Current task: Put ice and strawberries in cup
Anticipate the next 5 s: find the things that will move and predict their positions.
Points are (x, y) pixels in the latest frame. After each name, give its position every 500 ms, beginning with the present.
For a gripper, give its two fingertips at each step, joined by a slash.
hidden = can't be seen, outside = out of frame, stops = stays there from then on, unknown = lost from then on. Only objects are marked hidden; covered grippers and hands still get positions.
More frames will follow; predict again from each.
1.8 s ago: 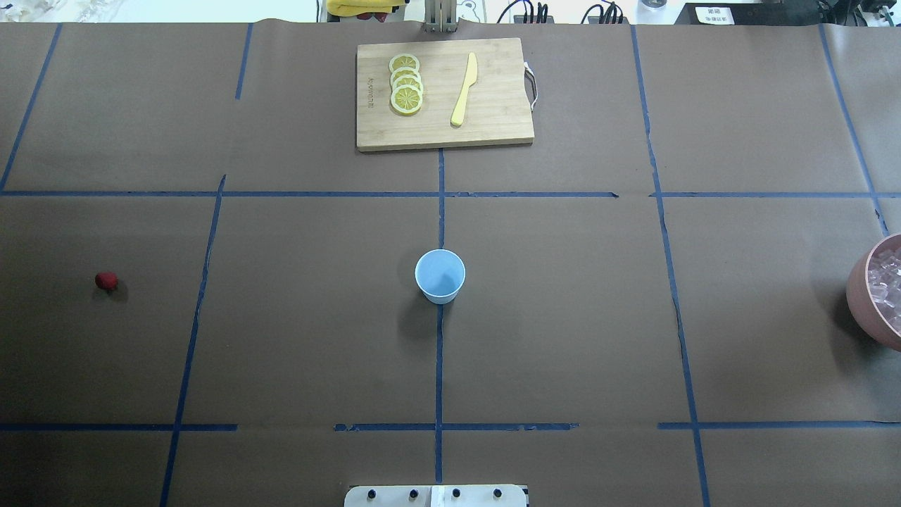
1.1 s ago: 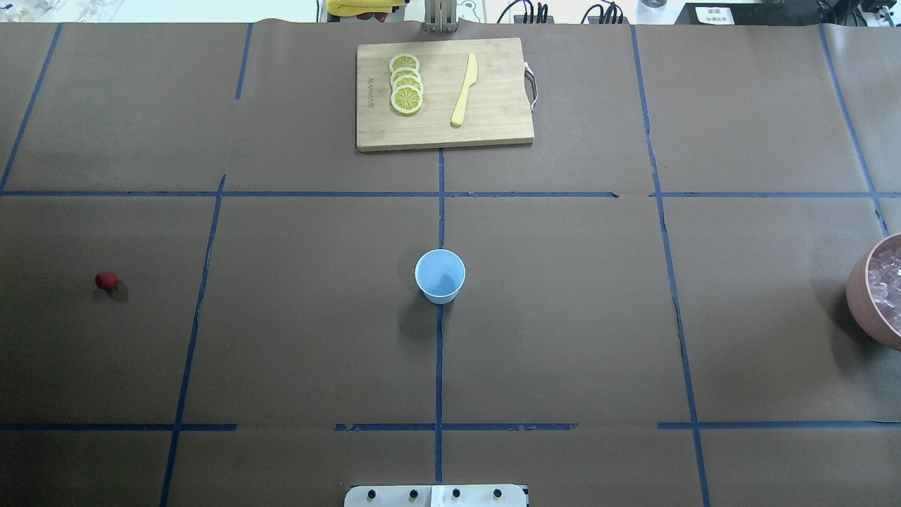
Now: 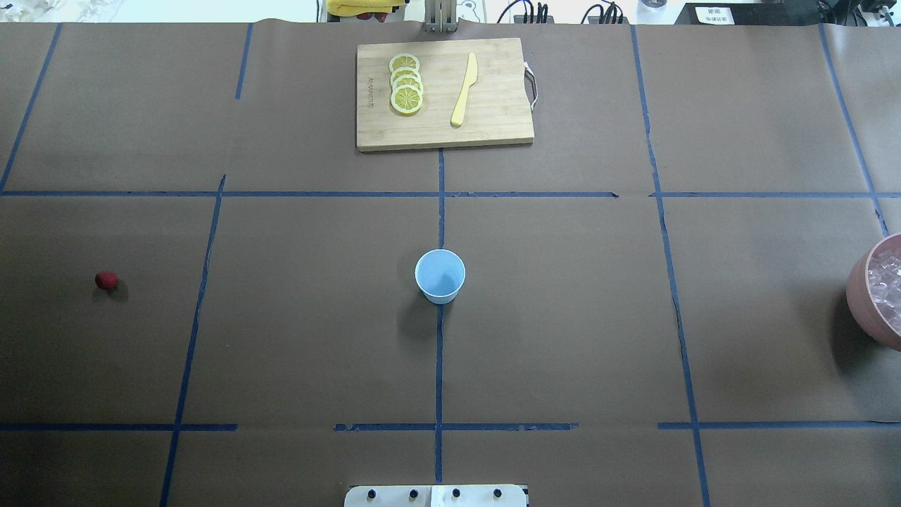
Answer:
robot's right gripper: outside outside outside outside outside (898, 274)/outside (898, 275)/outside (897, 277)/outside (899, 277)/outside outside outside

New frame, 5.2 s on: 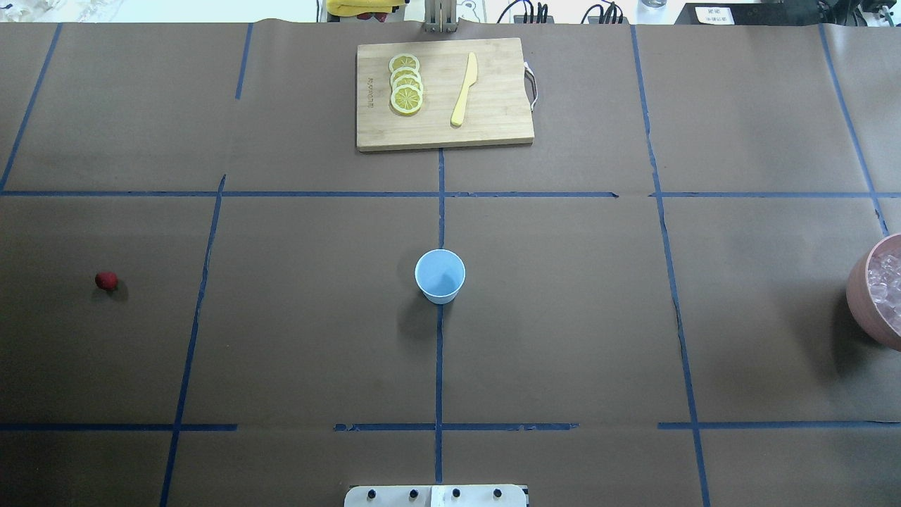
clear ice cube: hidden (862, 182) (706, 178) (551, 229) (467, 255) (442, 260) (438, 261) (437, 278) stops
robot's right gripper: outside (875, 188)/(887, 182) (708, 169)/(722, 167) (541, 226)/(557, 225) (454, 262)/(469, 260) (428, 259)/(444, 258) (426, 262)/(442, 260) (413, 267)/(457, 263) (403, 256)/(463, 254) (495, 213)/(556, 216) (683, 208)/(743, 200)

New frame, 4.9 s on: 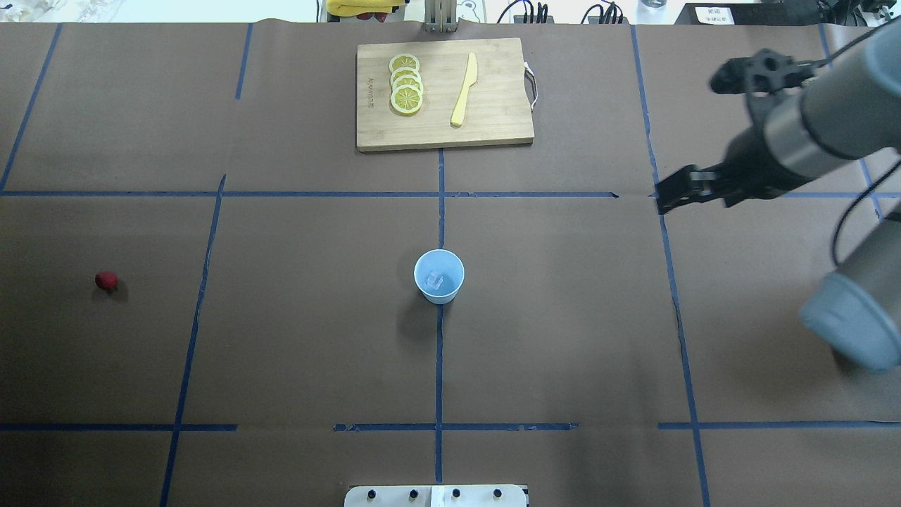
robot's right gripper: (661, 208)/(721, 202) (862, 229)/outside outside outside outside outside outside outside outside outside outside

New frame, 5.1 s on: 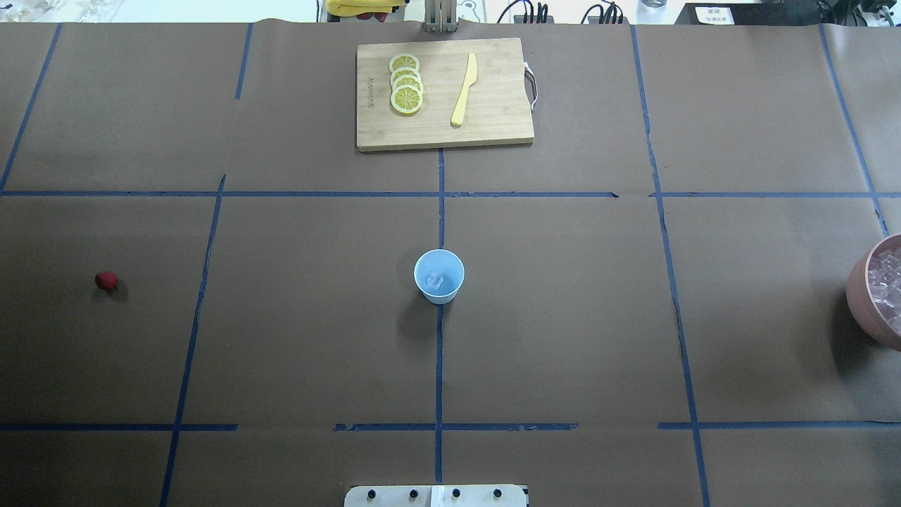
clear ice cube: hidden hidden hidden hidden hidden (800, 223) (611, 229) (475, 247) (431, 262) (429, 274) (432, 278)
robot's right gripper: outside outside outside outside outside (806, 232)/(818, 227) (598, 229)/(613, 228) (451, 250)/(466, 250) (423, 264)/(437, 264) (424, 278)/(438, 278) (427, 281)/(445, 280)

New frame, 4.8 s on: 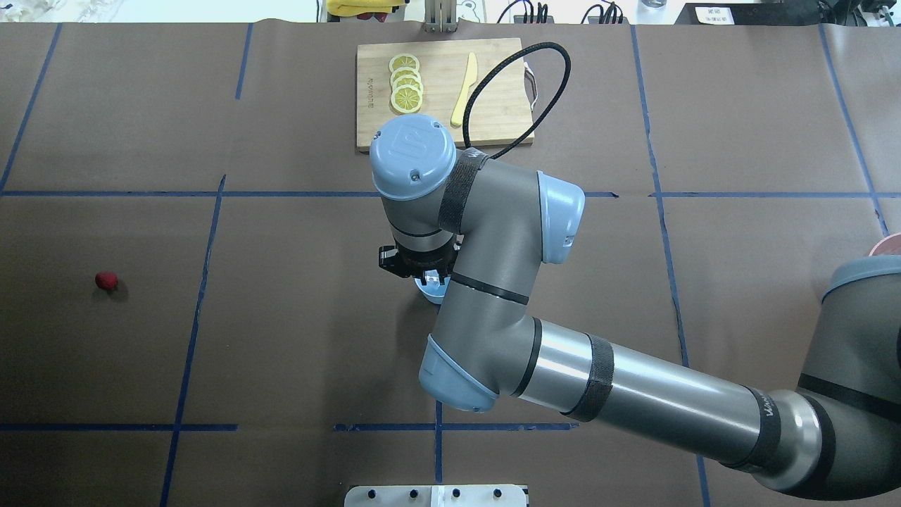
robot's right gripper: (426, 280)/(440, 279) (420, 281)/(454, 280) (405, 263)/(464, 263) (427, 241)/(489, 244) (580, 215)/(646, 214) (739, 221)/(807, 216) (846, 240)/outside (885, 259)/outside (899, 267)/outside outside outside

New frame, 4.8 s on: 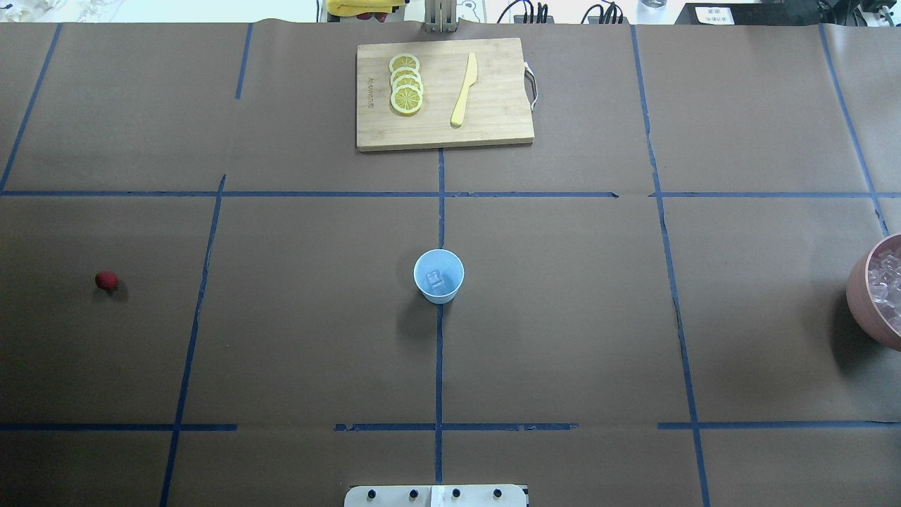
robot's right gripper: outside outside outside outside outside outside outside outside outside outside (794, 184)/(810, 183)

